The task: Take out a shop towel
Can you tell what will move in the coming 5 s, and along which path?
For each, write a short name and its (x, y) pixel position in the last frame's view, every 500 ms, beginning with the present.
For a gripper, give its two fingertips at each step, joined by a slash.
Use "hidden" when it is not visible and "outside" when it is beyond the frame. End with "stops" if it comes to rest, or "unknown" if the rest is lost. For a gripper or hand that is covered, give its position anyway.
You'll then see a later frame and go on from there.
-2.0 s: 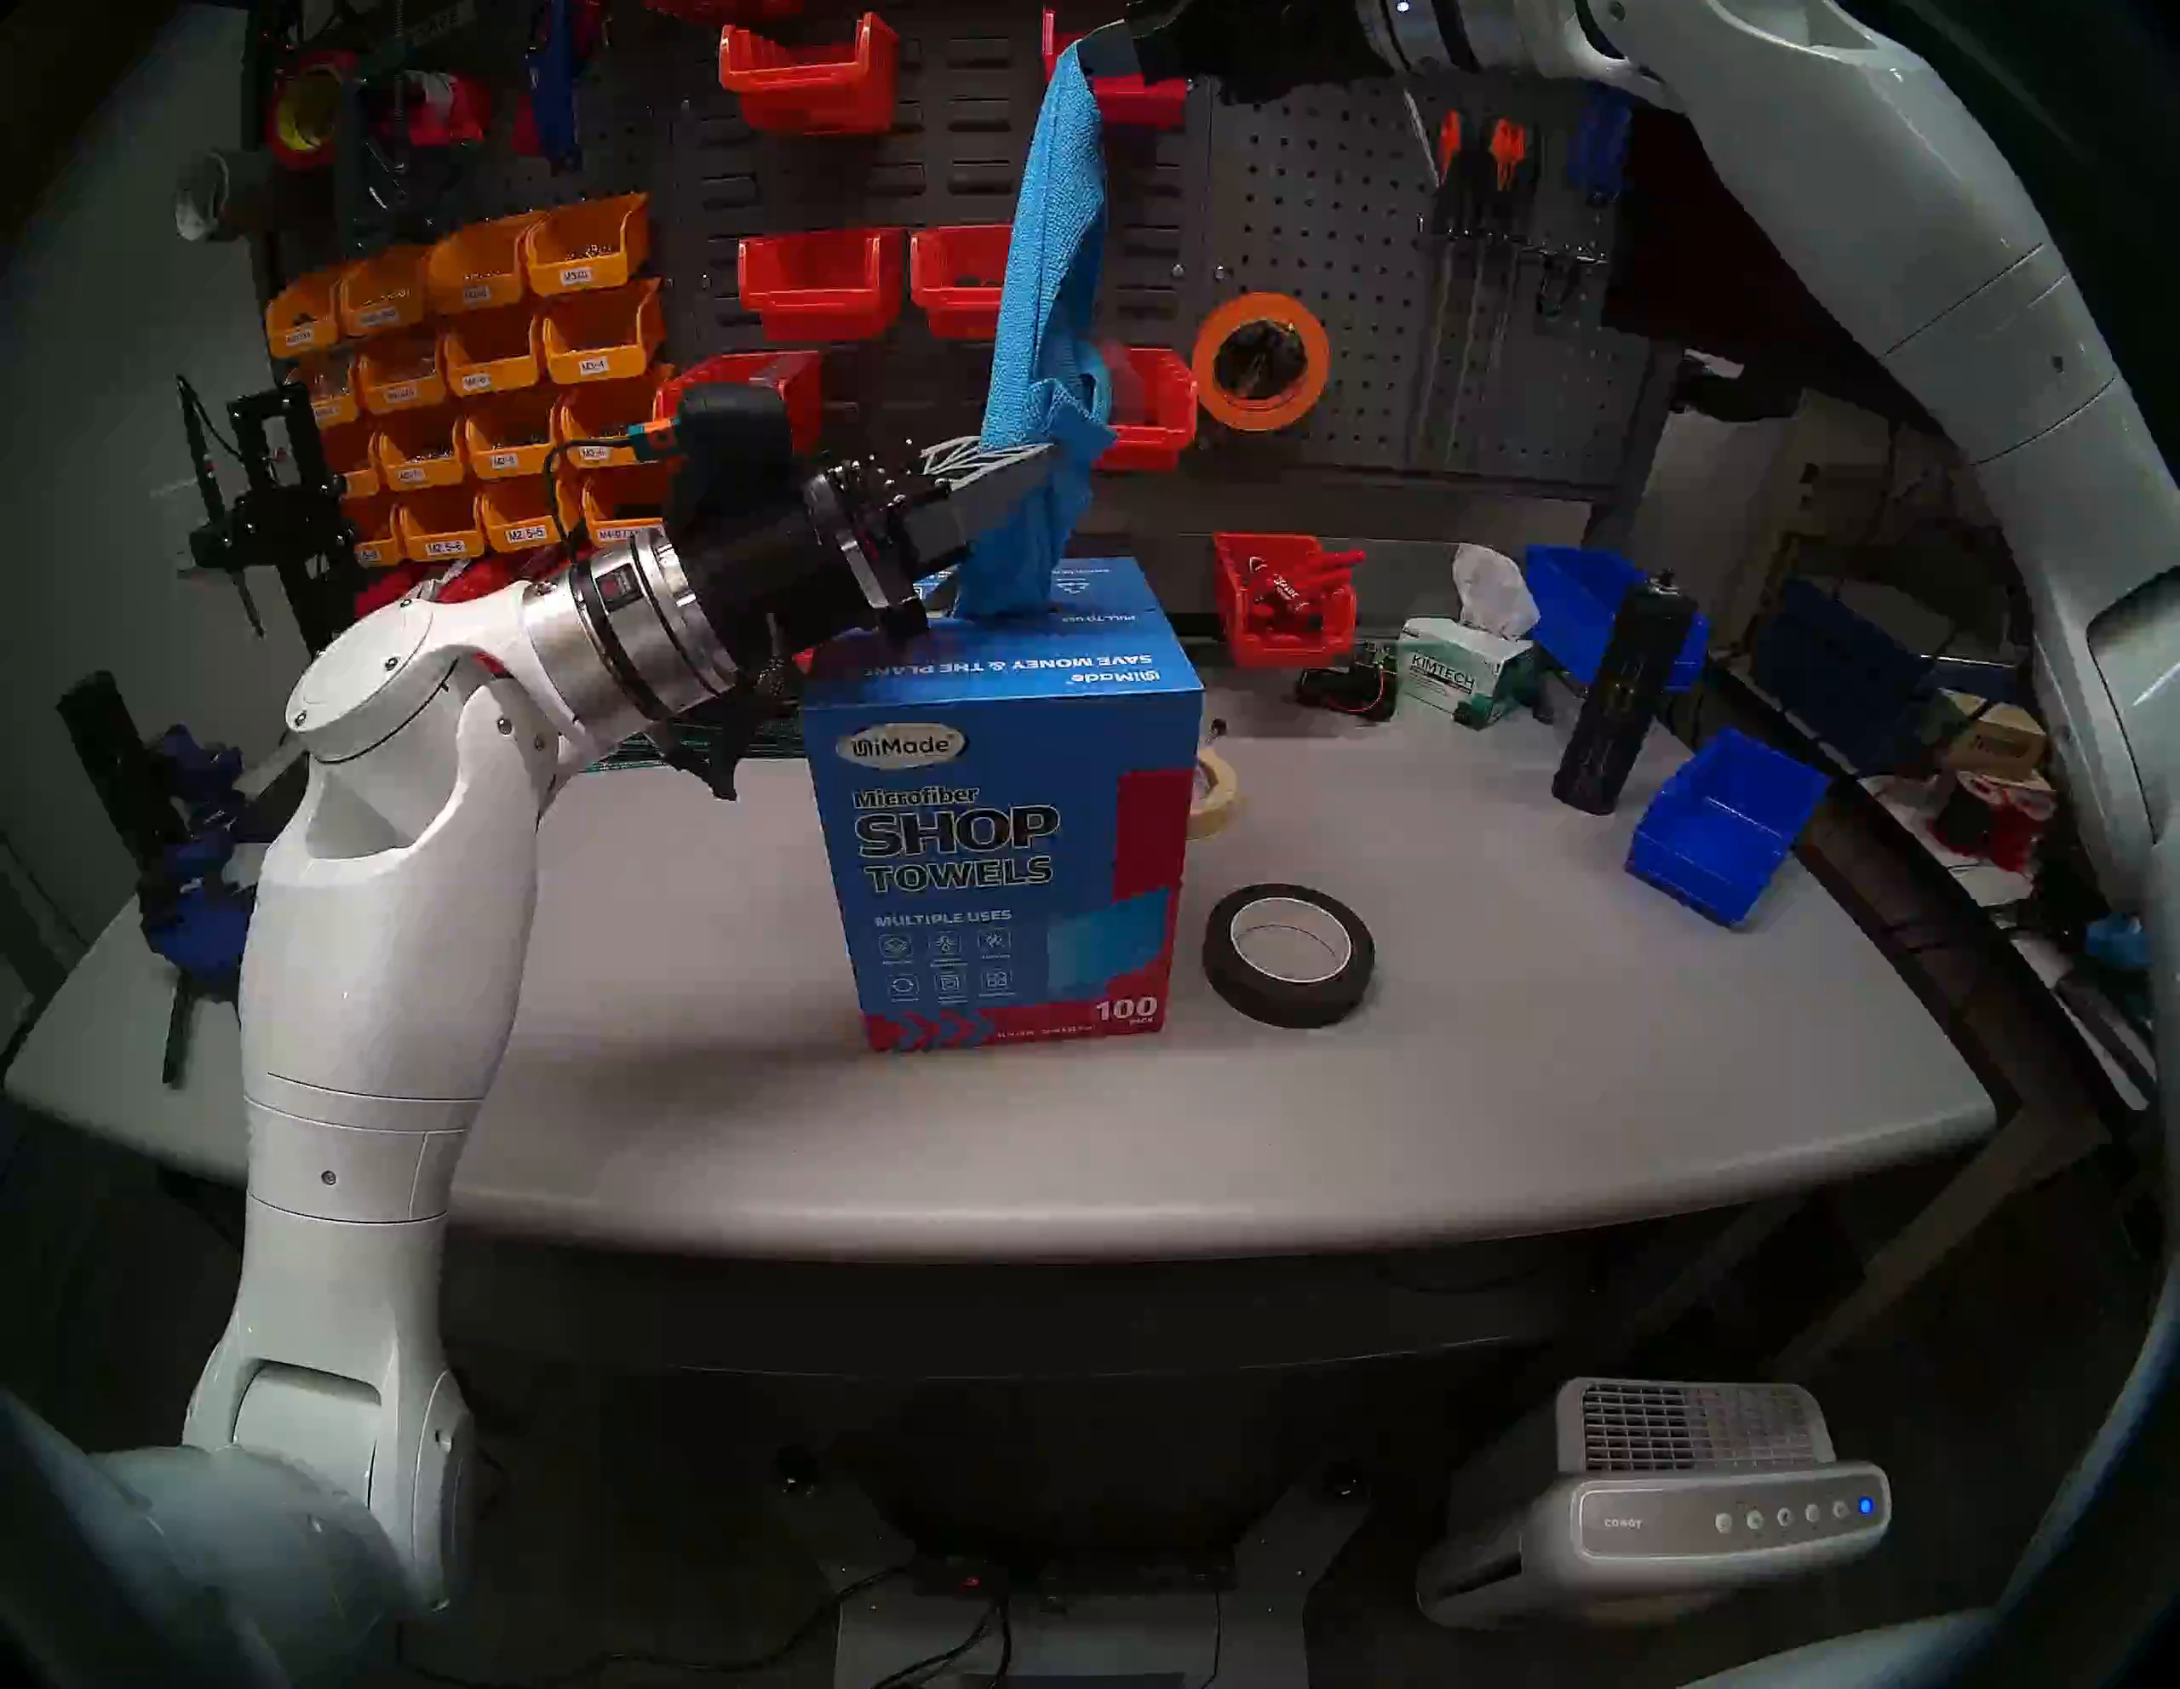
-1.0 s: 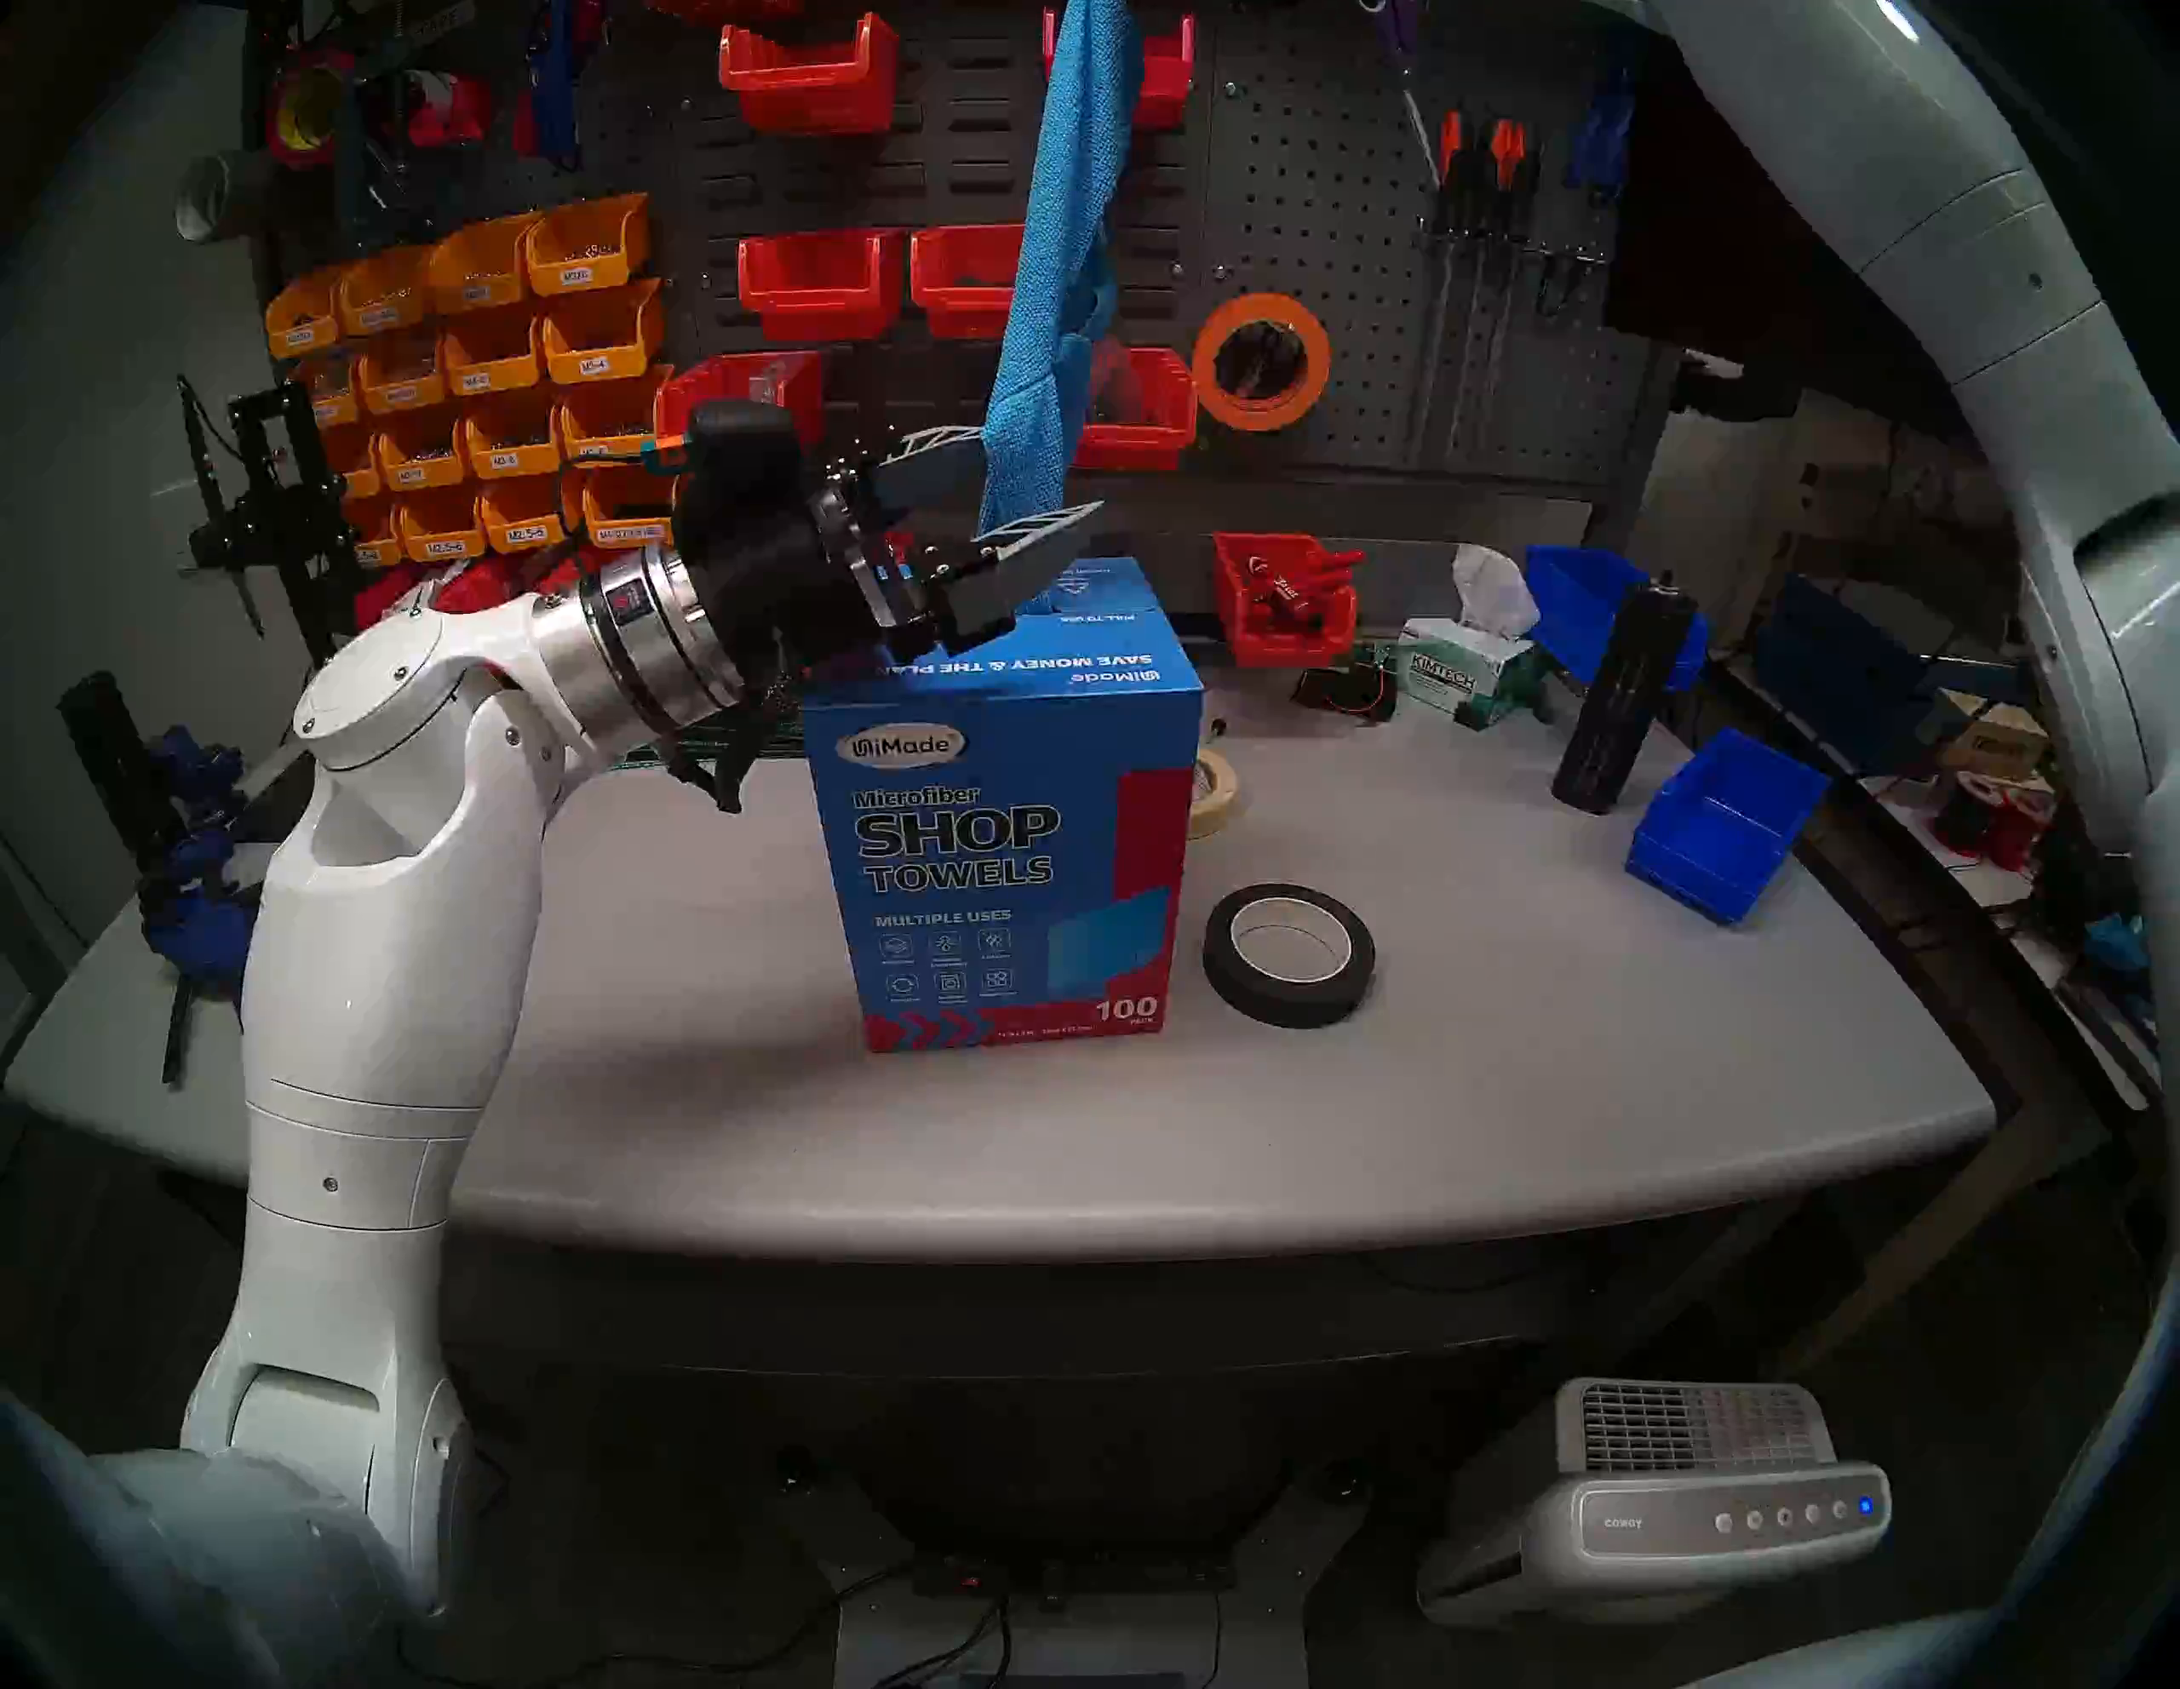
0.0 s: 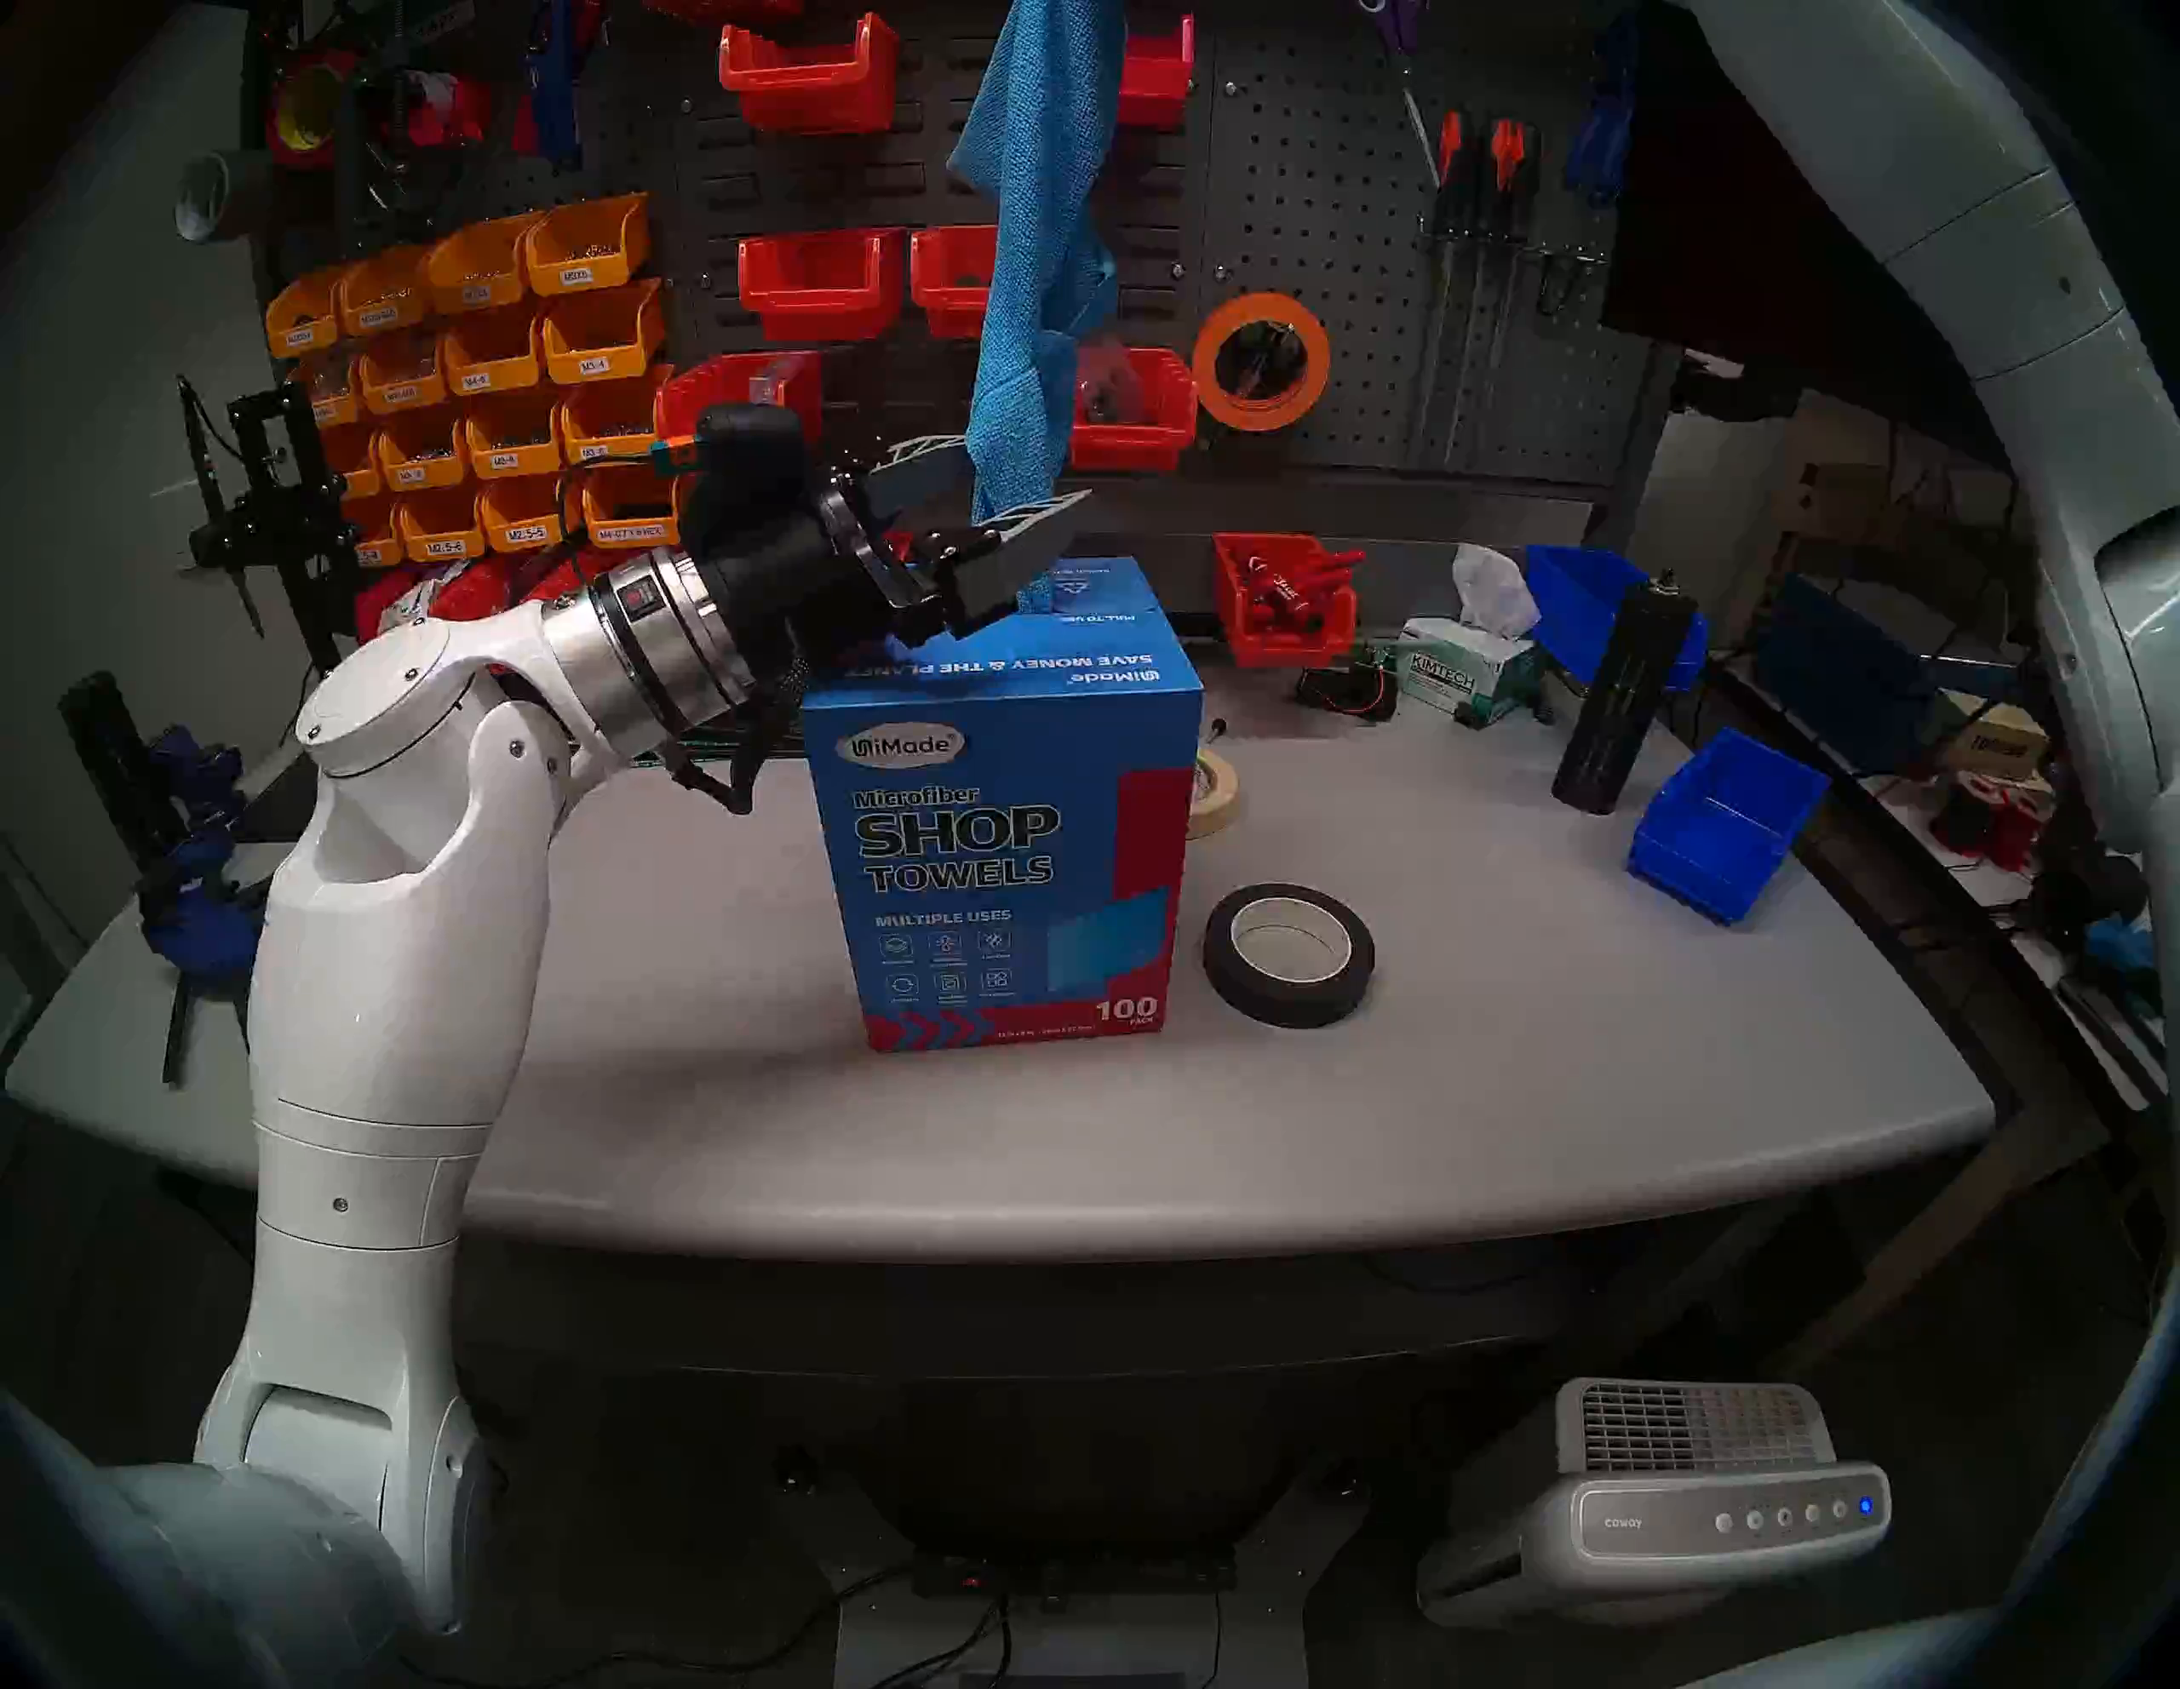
blue microfiber towel: (1039, 218) (1046, 204) (1059, 208) (1045, 213) (1019, 208) (1016, 215) (1034, 181) (1110, 153) (1214, 160) (1209, 208) (1217, 266)
blue microfiber towel: (1015, 545) (1008, 538) (1008, 538) (997, 531) (1002, 531) (1013, 525) (1023, 509) (1042, 494) stops
robot's left gripper: (946, 465)/(1015, 525) (927, 484)/(1003, 514) (954, 489)/(1033, 508) (995, 488)/(998, 488) (957, 477)/(1039, 504) (1002, 488)/(1006, 490) (1008, 489)/(1011, 490) (1022, 491)/(1025, 492) (1043, 495)/(1046, 497) (1040, 495)/(1043, 497) (1023, 495)/(1026, 497)
robot's right gripper: outside outside outside outside outside outside outside outside outside outside (1342, 22)/(1340, 23)

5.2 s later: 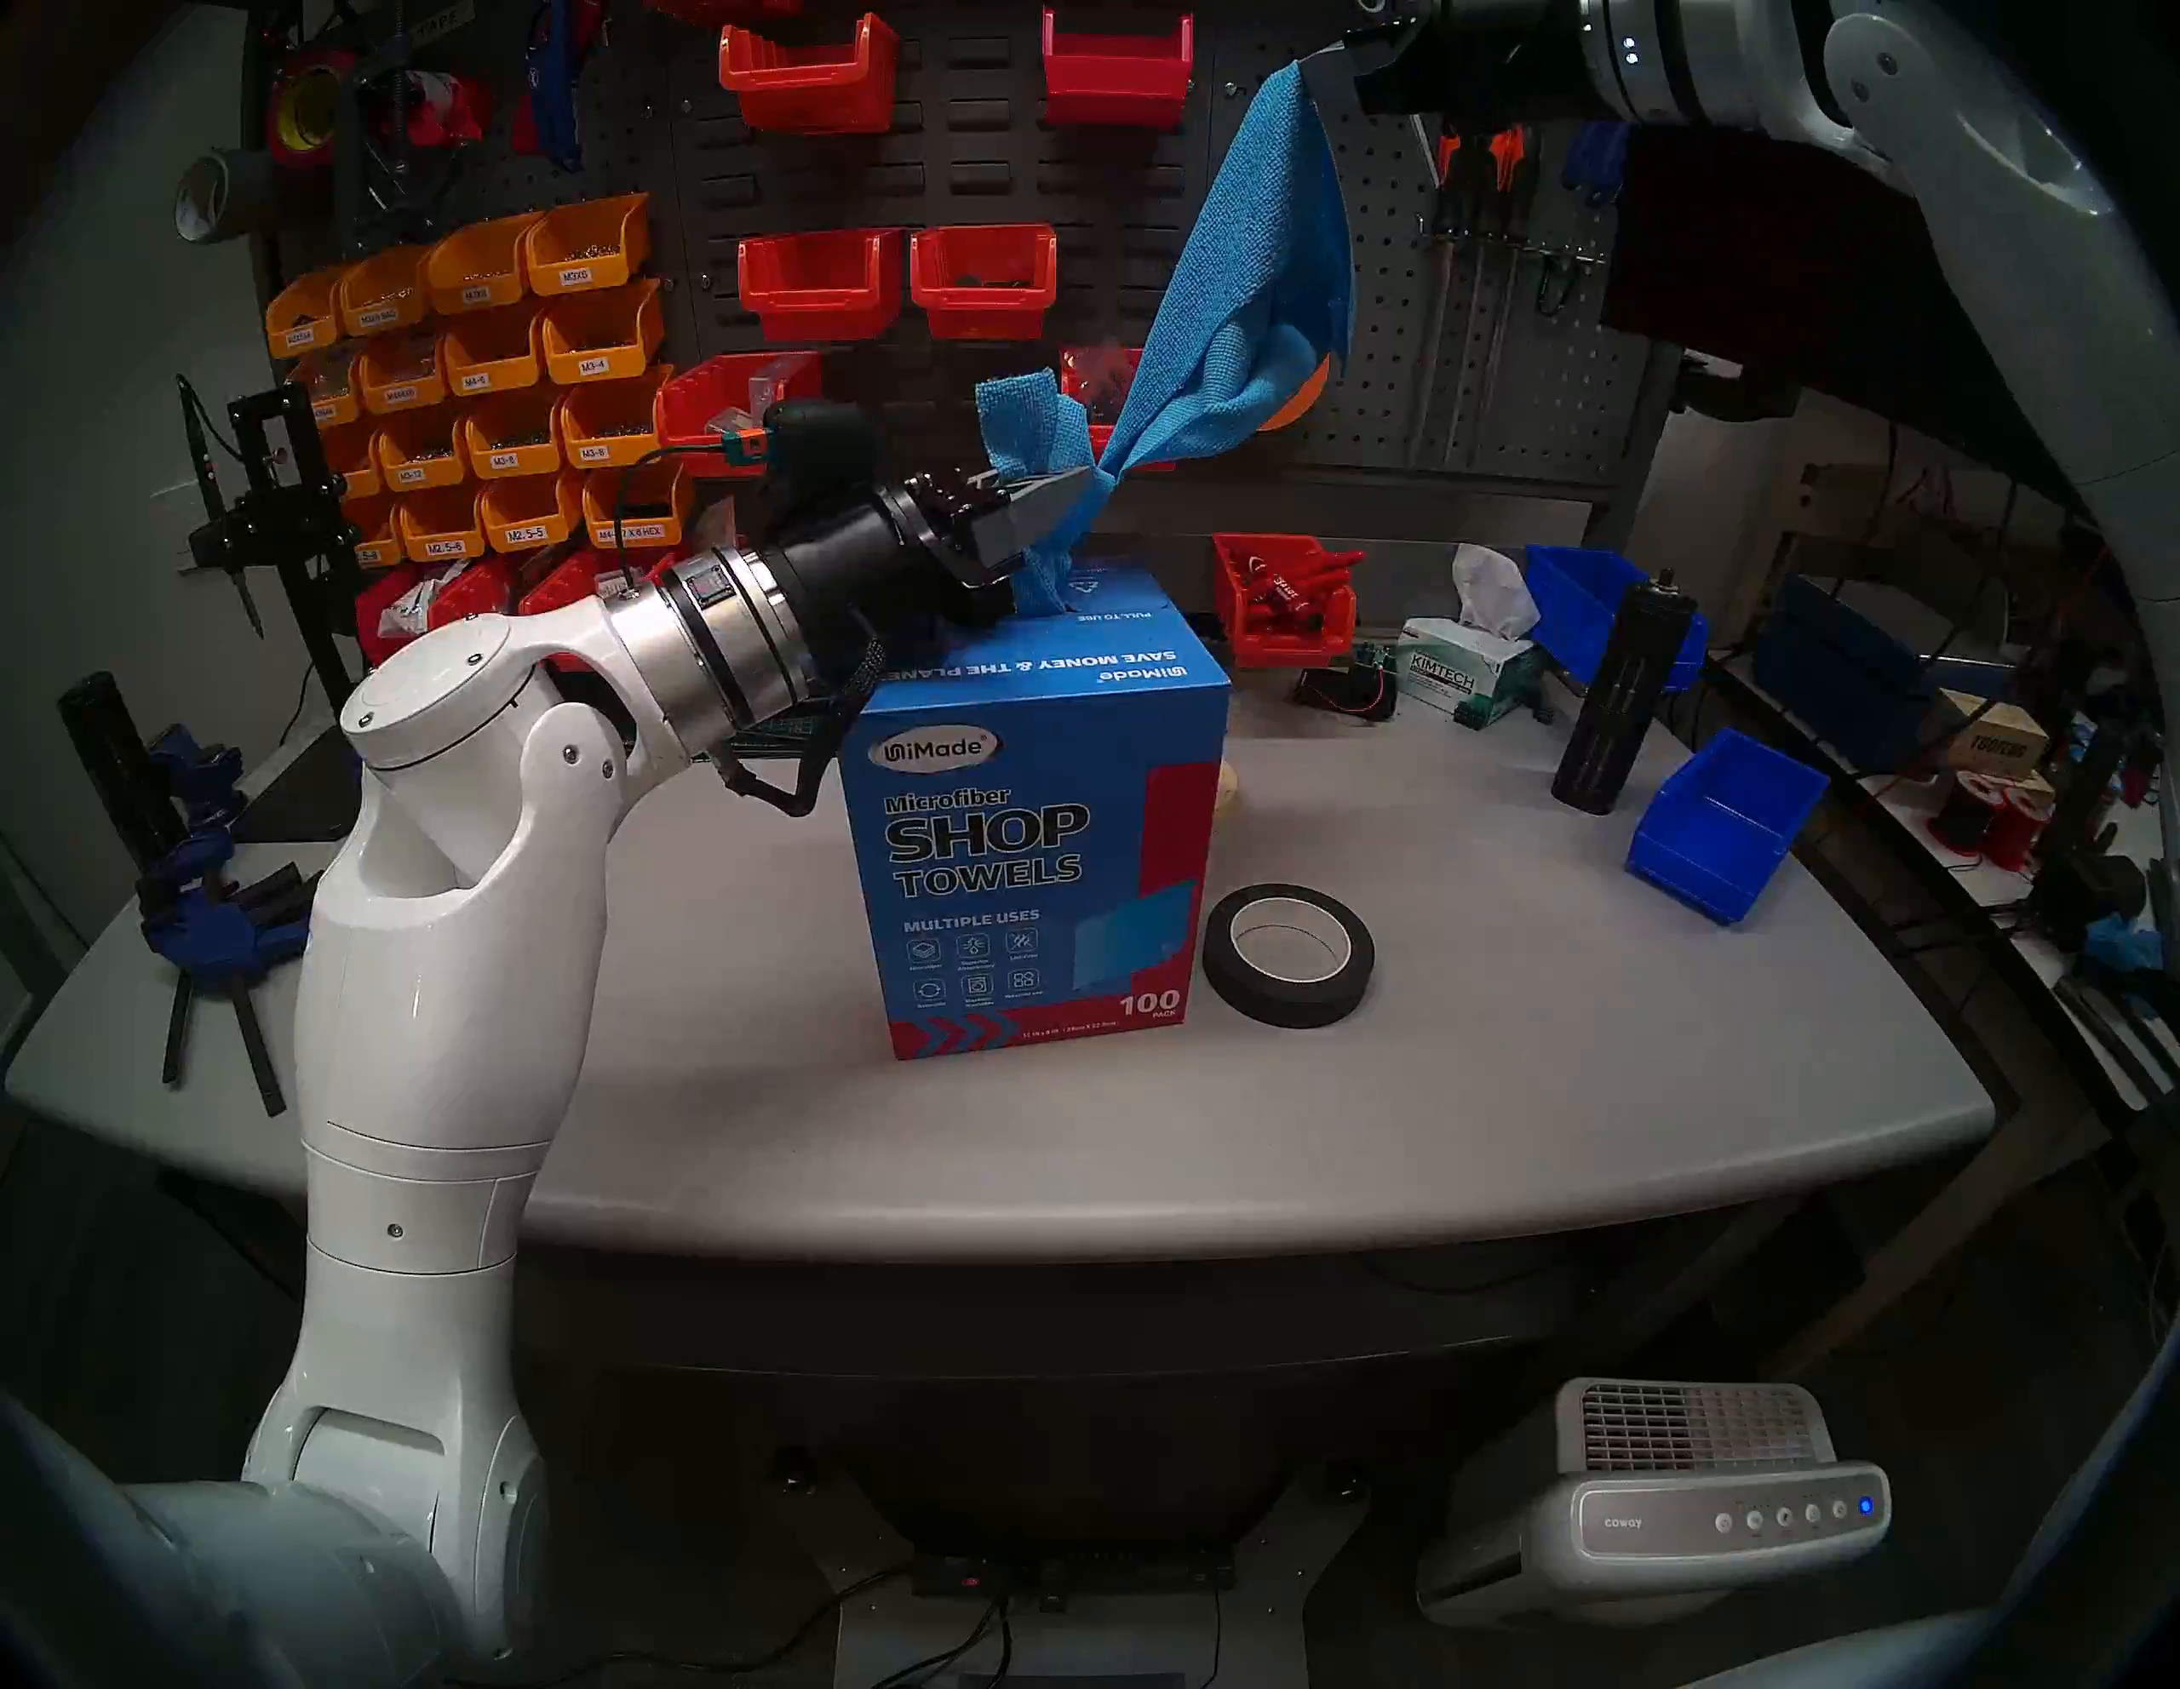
blue microfiber towel: (1243, 286) (1308, 337) (1362, 415) (1475, 475) (1478, 548) (1386, 627) (1346, 675) (1315, 695) (1349, 780) (1329, 758) (1309, 737)
blue microfiber towel: (1039, 487) (1049, 487) (1066, 490) (1083, 490) (1095, 490) (1090, 492) stops
robot's left gripper: (1022, 495)/(1025, 497) (1030, 498)/(1034, 500) (1046, 502)/(1049, 503) (1057, 506)/(1060, 508) (1087, 510)/(1091, 512) (1079, 509)/(1083, 511) (1062, 512)/(1065, 514) (1062, 515)/(1065, 516) (1068, 516)/(1071, 518) (1071, 515)/(1074, 517) (1007, 494)/(1093, 541)
robot's right gripper: (1366, 56)/(1364, 57) (1478, 109)/(1476, 110) (1540, 199)/(1538, 201) (1636, 255)/(1634, 257) (1630, 334)/(1628, 336) (1550, 444)/(1548, 445) (1490, 501)/(1488, 502) (1505, 494)/(1425, 542) (1536, 545)/(1462, 594) (1492, 524)/(1422, 574) (1477, 505)/(1407, 556)

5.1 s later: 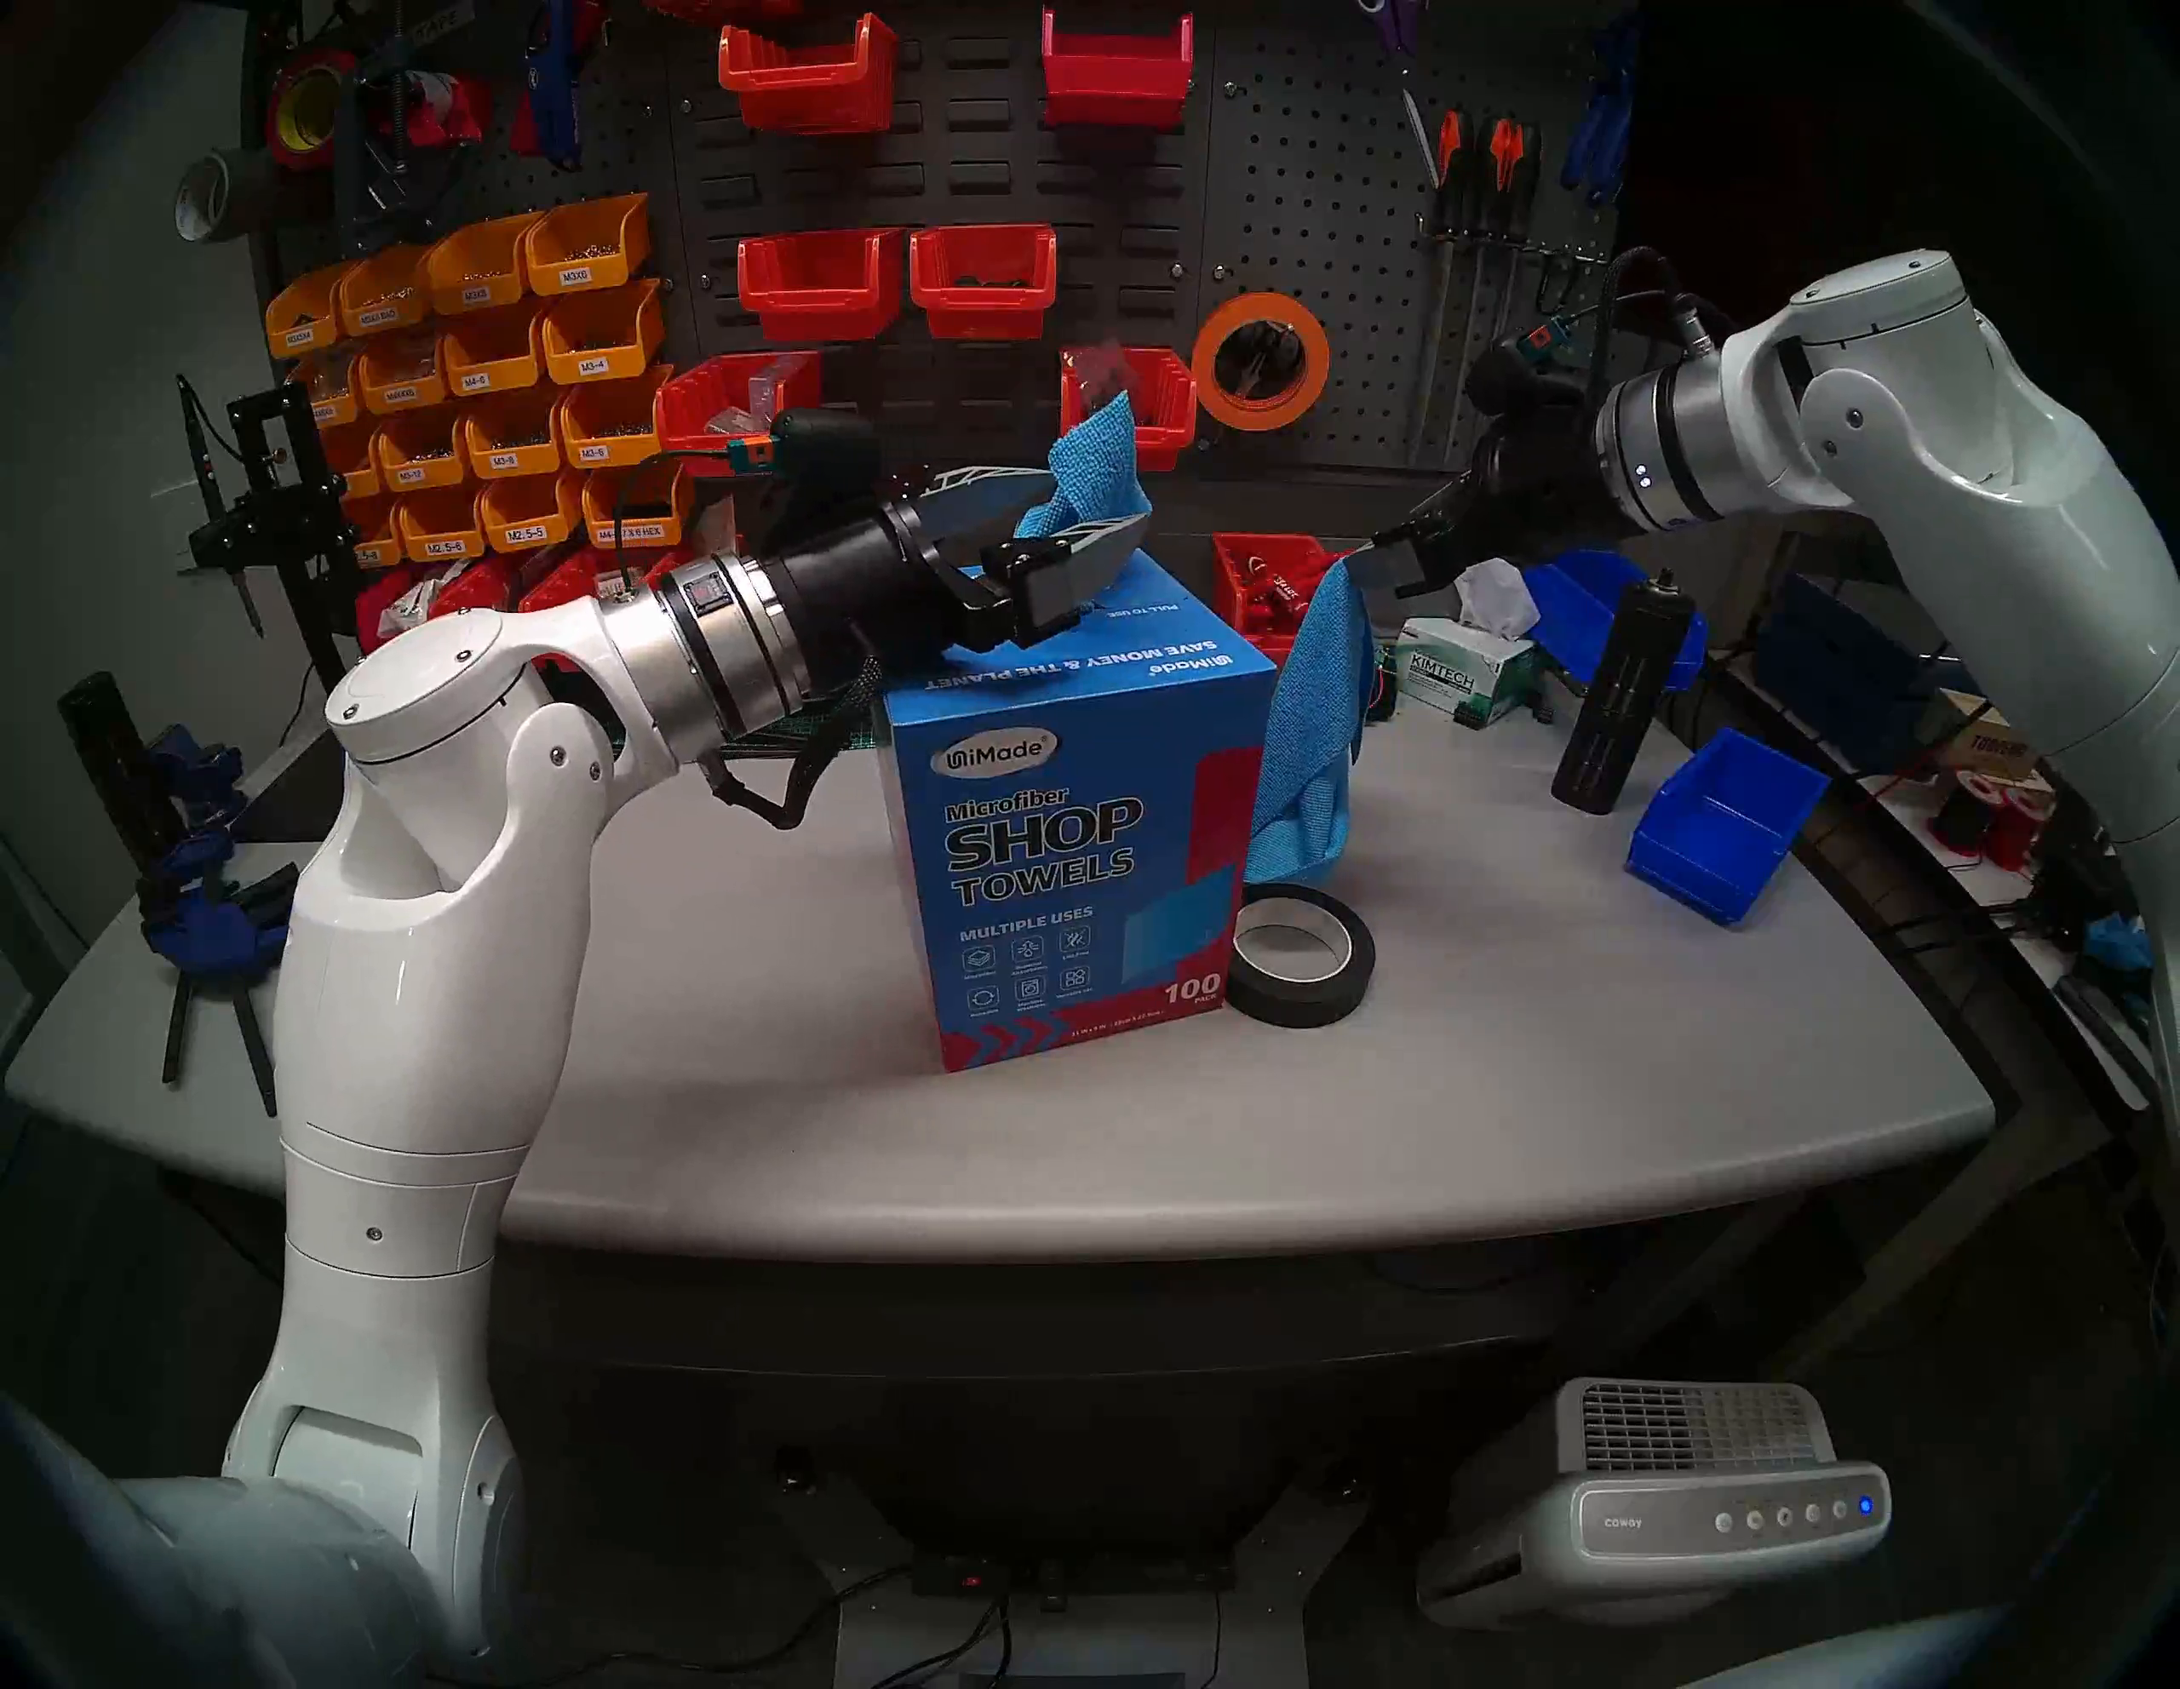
blue microfiber towel: (1305, 732) (1307, 715) (1308, 705) (1302, 662) (1294, 639) (1284, 644) (1293, 649) stops
blue microfiber towel: (1083, 507) (1077, 505) (1073, 504) (1073, 504) (1073, 509) (1073, 521) (1079, 542) (1084, 564) (1093, 572) stops
robot's left gripper: (996, 495)/(1079, 542) (897, 474)/(964, 515) (856, 364)/(920, 403) (918, 359)/(976, 398) (960, 359)/(1022, 394) (1090, 408)/(1149, 456) (1183, 474)/(1237, 531) (1221, 476)/(1272, 530) (1224, 463)/(1290, 515) (1236, 484)/(1304, 542) (1265, 524)/(1268, 527)
robot's right gripper: (1473, 502)/(1404, 554) (1464, 490)/(1394, 544) (1470, 488)/(1400, 542) (1469, 438)/(1402, 483) (1450, 417)/(1387, 463) (1434, 405)/(1375, 455) (1436, 408)/(1383, 463) (1444, 398)/(1395, 456) (1438, 397)/(1393, 460) (1440, 395)/(1394, 456) (1445, 378)/(1397, 436)

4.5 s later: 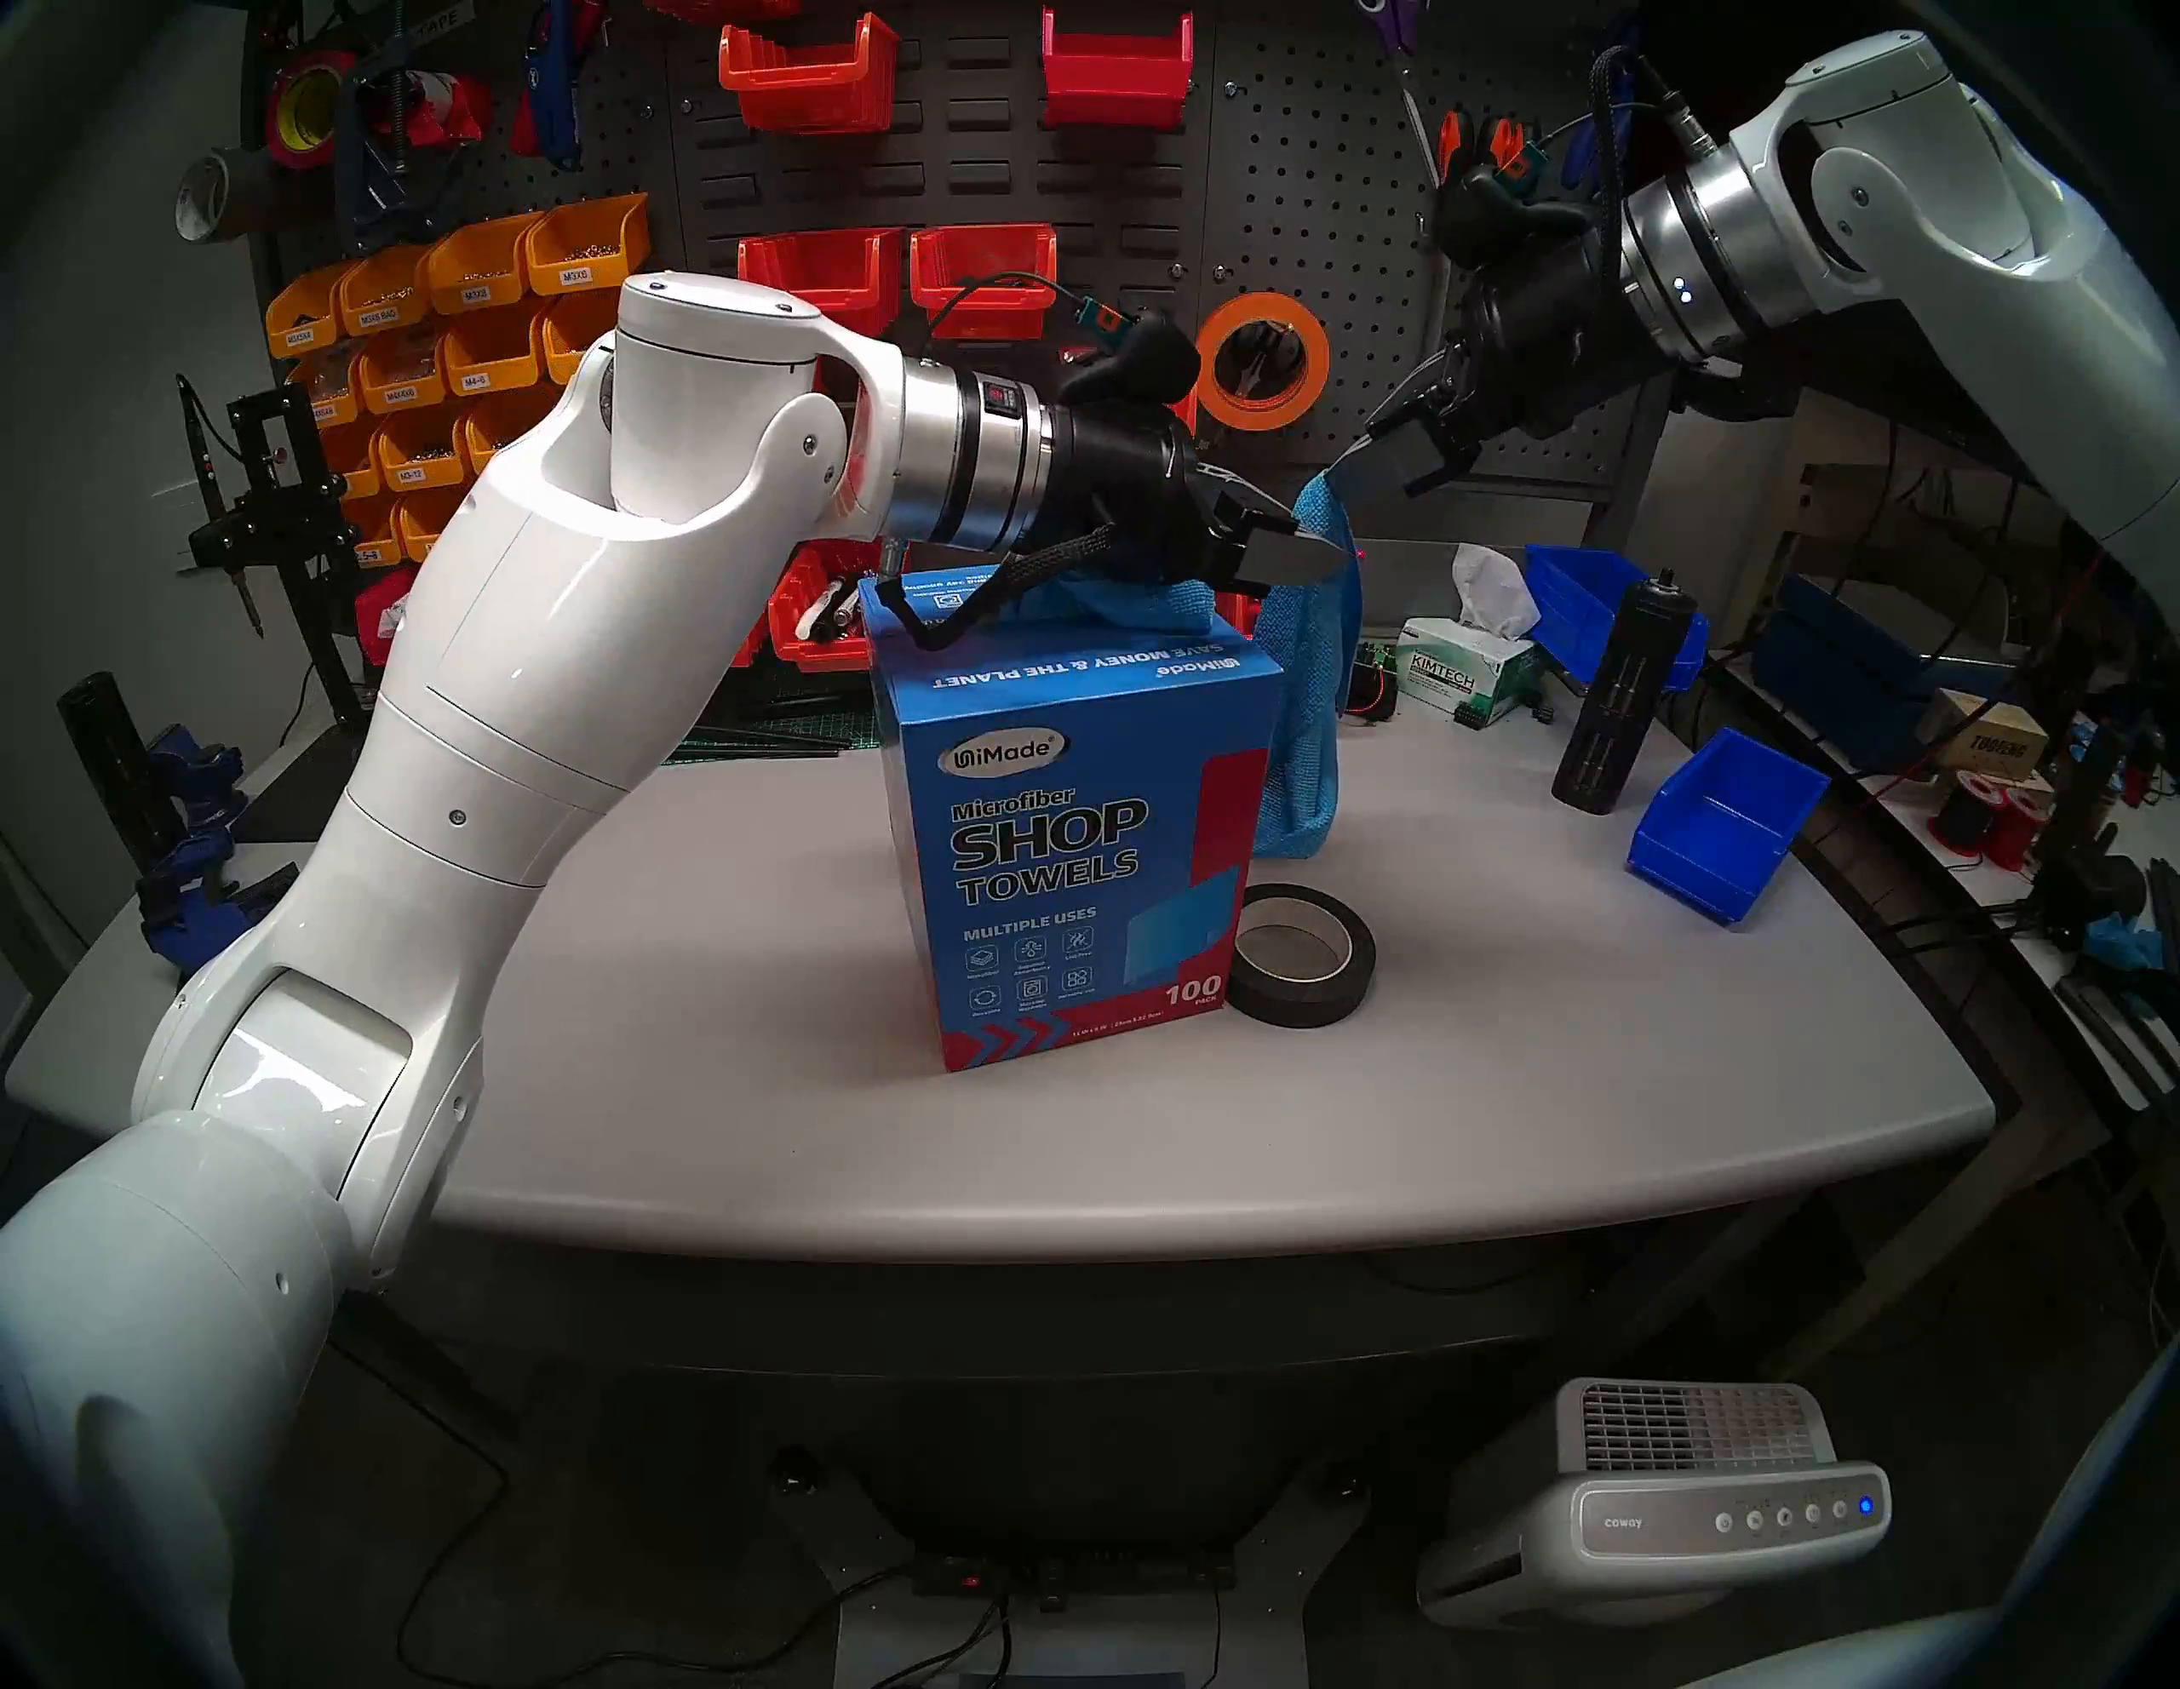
blue microfiber towel: (1301, 667) (1298, 657) (1307, 648) (1295, 622) (1266, 600) (1285, 612) (1280, 619) (1276, 692) (1275, 781) (1274, 817) (1274, 817)
robot's left gripper: (1236, 484)/(1304, 542) (1265, 524)/(1268, 527) (1278, 518)/(1281, 520) (1263, 491)/(1266, 493) (1227, 497)/(1230, 499) (1257, 492)/(1260, 494) (1249, 495)/(1252, 497) (1226, 454)/(1294, 520) (1141, 367)/(1212, 424) (959, 316)/(1033, 343) (872, 317)/(946, 327)
robot's right gripper: (1440, 395)/(1394, 456) (1445, 378)/(1397, 436) (1501, 357)/(1455, 418) (1572, 414)/(1528, 475) (1553, 444)/(1501, 499) (1565, 456)/(1510, 506) (1548, 443)/(1491, 492) (1538, 433)/(1480, 482) (1524, 429)/(1465, 478) (1492, 375)/(1421, 432) (1486, 329)/(1400, 383)

